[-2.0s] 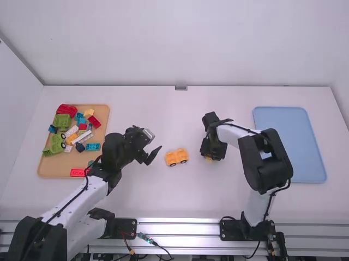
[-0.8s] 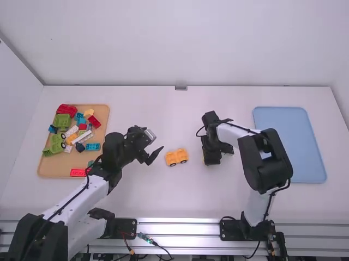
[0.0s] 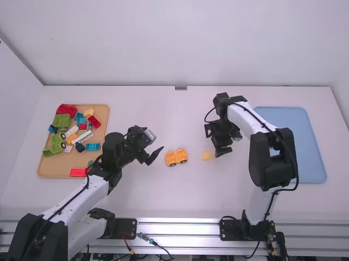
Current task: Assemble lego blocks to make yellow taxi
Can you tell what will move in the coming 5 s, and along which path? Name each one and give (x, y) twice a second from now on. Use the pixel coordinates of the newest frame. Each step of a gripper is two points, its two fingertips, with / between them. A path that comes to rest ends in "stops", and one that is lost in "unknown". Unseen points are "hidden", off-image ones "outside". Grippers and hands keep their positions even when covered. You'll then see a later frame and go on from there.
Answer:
robot's left gripper: (147, 129)/(163, 146) (148, 130)/(161, 150) (156, 141)/(165, 163) (165, 143)/(170, 165) (167, 143)/(172, 164) (168, 142)/(173, 163) (168, 142)/(174, 163) (170, 144)/(174, 166) (175, 147)/(179, 168) (175, 148)/(178, 168) (176, 143)/(180, 163)
robot's right gripper: (208, 139)/(217, 157) (210, 121)/(231, 128) (207, 126)/(224, 117) (203, 143)/(208, 124) (199, 154)/(203, 133) (204, 157)/(208, 136) (205, 159)/(207, 137) (204, 162)/(206, 141) (205, 164)/(204, 143) stops

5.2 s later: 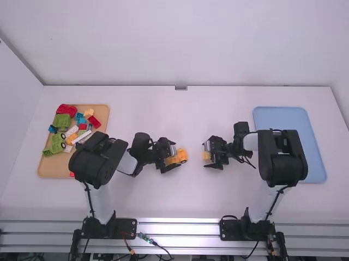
robot's left gripper: (175, 143)/(180, 163) (173, 144)/(179, 163) (175, 147)/(179, 167) (174, 147)/(178, 168) (175, 147)/(180, 165) (174, 143)/(179, 163) (173, 147)/(179, 166) (174, 150)/(177, 162) (176, 154)/(177, 166) stops

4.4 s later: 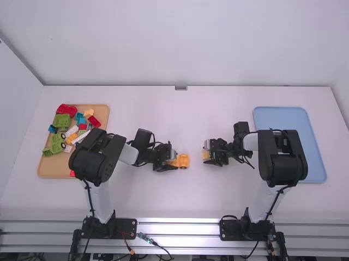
small yellow lego block: (207, 156) (207, 156) (207, 156) (207, 156) (207, 156) (207, 155) (205, 154) (200, 152) (194, 153) (188, 155) (184, 156)
robot's right gripper: (204, 162)/(203, 148) (203, 163)/(203, 149) (204, 161)/(204, 148) (204, 160)/(204, 149) (205, 160)/(205, 151) (205, 158)/(205, 152) (203, 156)/(203, 151) (198, 155)/(197, 149) (195, 153)/(194, 147) (186, 157)/(186, 150) (183, 159)/(183, 153)

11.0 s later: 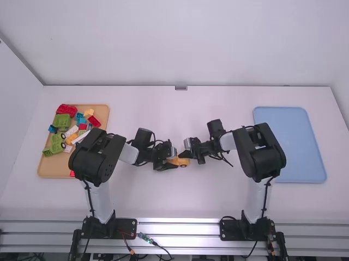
robot's left gripper: (176, 154)/(177, 166) (176, 153)/(177, 165) (176, 153)/(177, 165) (174, 146)/(175, 166) (154, 142)/(154, 160) (99, 109)/(117, 118) (84, 104)/(104, 114) (89, 105)/(109, 110) (81, 115)/(100, 105) (71, 116)/(87, 101) (81, 122)/(96, 109)
robot's right gripper: (180, 157)/(180, 157) (186, 152)/(186, 152) (191, 143)/(198, 128) (194, 142)/(205, 126) (195, 142)/(207, 124) (195, 138)/(207, 121) (198, 135)/(211, 118) stops

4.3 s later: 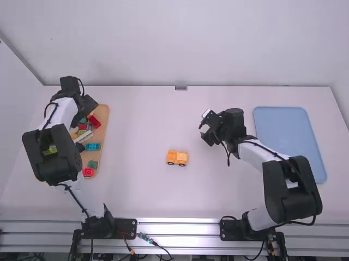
robot's left gripper: (75, 121)/(90, 106) (75, 117)/(90, 102) (81, 117)/(95, 103) (83, 120)/(96, 105) (81, 119)/(91, 103) (82, 122)/(92, 107) (80, 119)/(90, 103) (82, 117)/(92, 101) (81, 116)/(92, 100) (85, 119)/(94, 105) (85, 117)/(93, 106)
robot's right gripper: (201, 132)/(215, 116) (200, 133)/(213, 117) (200, 133)/(213, 117) (199, 132)/(214, 117) (194, 134)/(207, 118) (196, 133)/(211, 118) (196, 133)/(211, 118) (196, 135)/(211, 120) (196, 136)/(211, 121) stops

